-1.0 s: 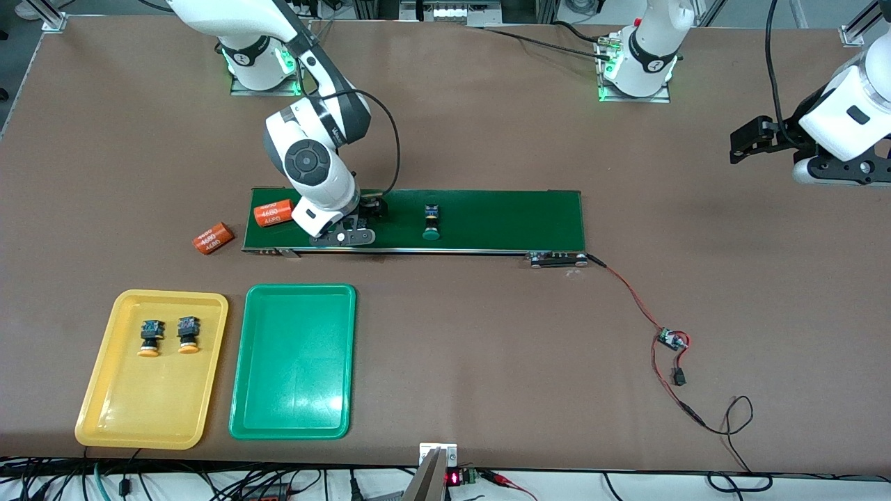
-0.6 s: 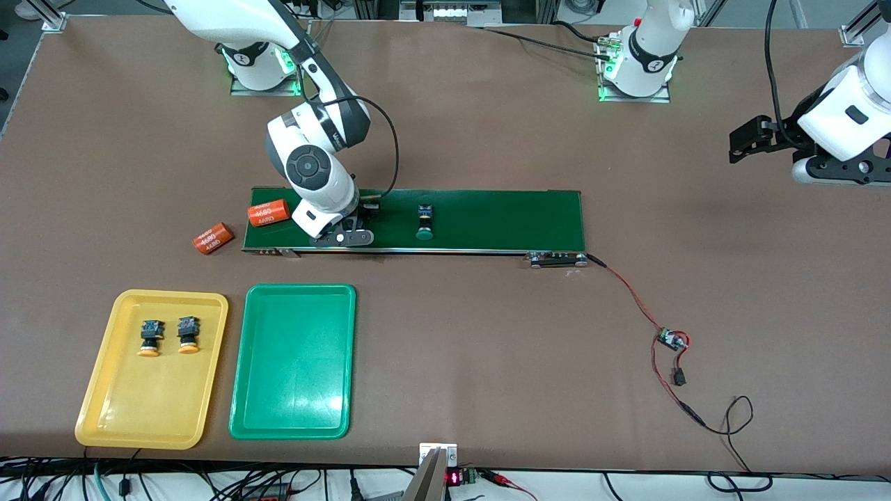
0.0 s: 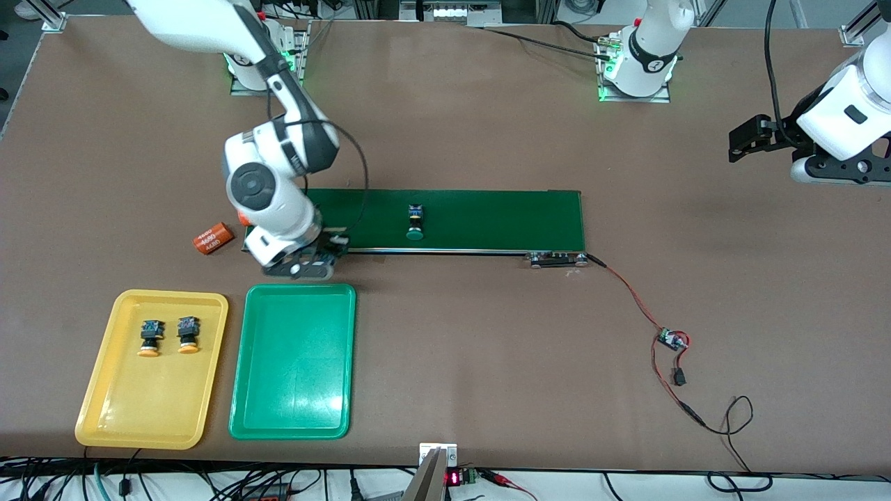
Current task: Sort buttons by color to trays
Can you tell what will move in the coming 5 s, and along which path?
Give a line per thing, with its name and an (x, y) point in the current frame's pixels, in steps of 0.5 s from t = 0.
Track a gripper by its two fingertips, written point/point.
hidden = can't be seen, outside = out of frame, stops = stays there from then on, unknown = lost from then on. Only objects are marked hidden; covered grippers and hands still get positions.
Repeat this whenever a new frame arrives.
green push button: (415, 221) (407, 221) (399, 221) (391, 221) (382, 221) hidden hidden hidden hidden hidden hidden
orange cylinder: (255, 216) hidden hidden hidden (234, 256) (234, 256) (234, 256) (234, 256) (234, 256) (234, 256) hidden
robot's right gripper: (320, 254)/(337, 255) (273, 303)/(290, 303) (269, 325)/(286, 324) (256, 333)/(289, 328) (269, 292)/(310, 288) (310, 229)/(351, 230) (334, 209)/(373, 212) (335, 217)/(373, 219) (345, 220)/(359, 221) (339, 242)/(352, 244) (302, 295)/(316, 296)

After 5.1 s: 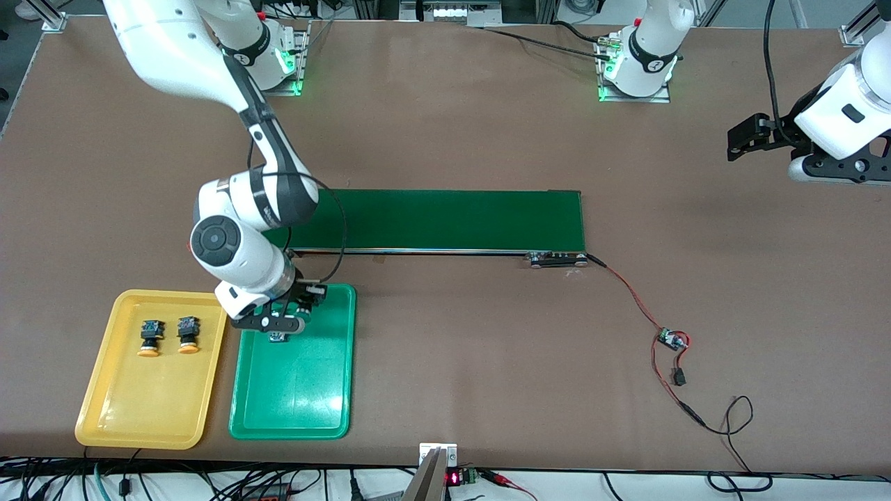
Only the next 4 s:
robot's right gripper: (301, 302)/(315, 303) (297, 328)/(311, 327) (297, 330)/(318, 329) (269, 321)/(310, 320) (159, 281)/(207, 286) (56, 235)/(112, 238) (40, 202)/(96, 204) (52, 178)/(108, 178) (57, 168)/(112, 168)

